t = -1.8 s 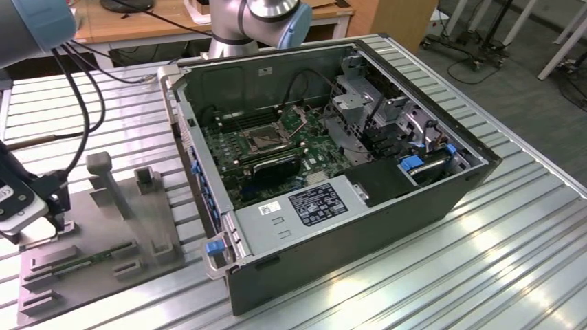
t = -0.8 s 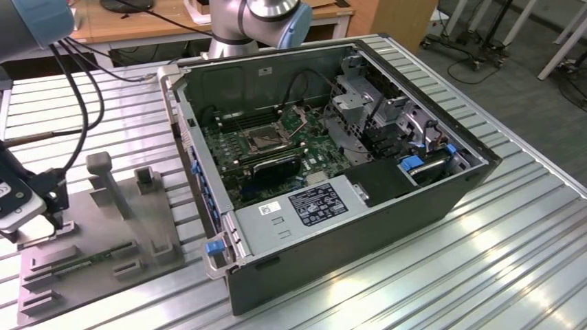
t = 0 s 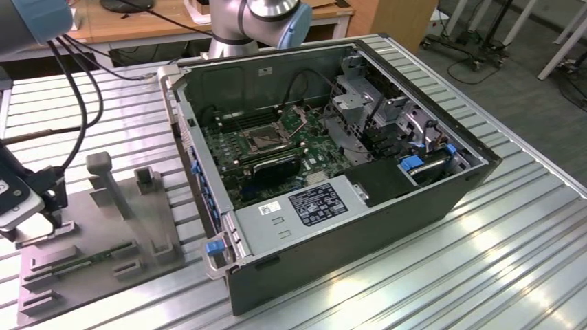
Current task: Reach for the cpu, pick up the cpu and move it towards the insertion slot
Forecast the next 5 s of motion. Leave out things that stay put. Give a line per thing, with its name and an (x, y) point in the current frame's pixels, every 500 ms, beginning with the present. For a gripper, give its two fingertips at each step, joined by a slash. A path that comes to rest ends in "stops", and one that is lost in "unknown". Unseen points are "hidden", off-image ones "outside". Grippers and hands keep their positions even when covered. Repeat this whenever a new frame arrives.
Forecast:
square silver CPU: (34, 240) (33, 239) (32, 238) (30, 237) (29, 237) (28, 236) stops

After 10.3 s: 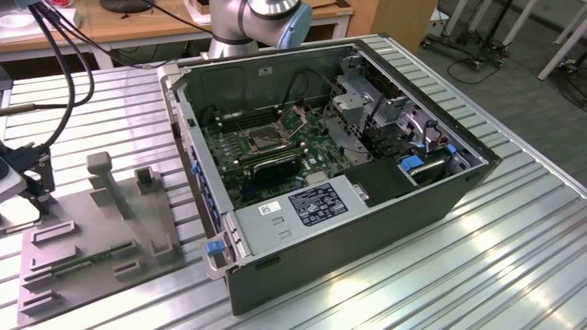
square silver CPU: (17, 227) (16, 227) (15, 226) (14, 225) (13, 224) (12, 223) (11, 222) stops

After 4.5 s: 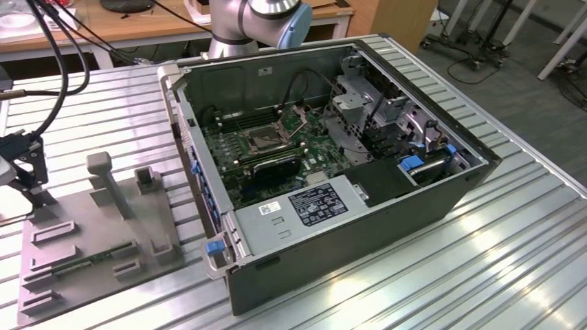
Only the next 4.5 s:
square silver CPU: (9, 220) (9, 219) (7, 217) (4, 214) (3, 212) (1, 210) (1, 208) (0, 205) (0, 203) (0, 200)
gripper: (39, 202)/outside (39, 202)/outside (38, 201)/outside (34, 197)/outside (31, 194)/outside (29, 192)/outside (27, 190)/outside (26, 188)/outside stops

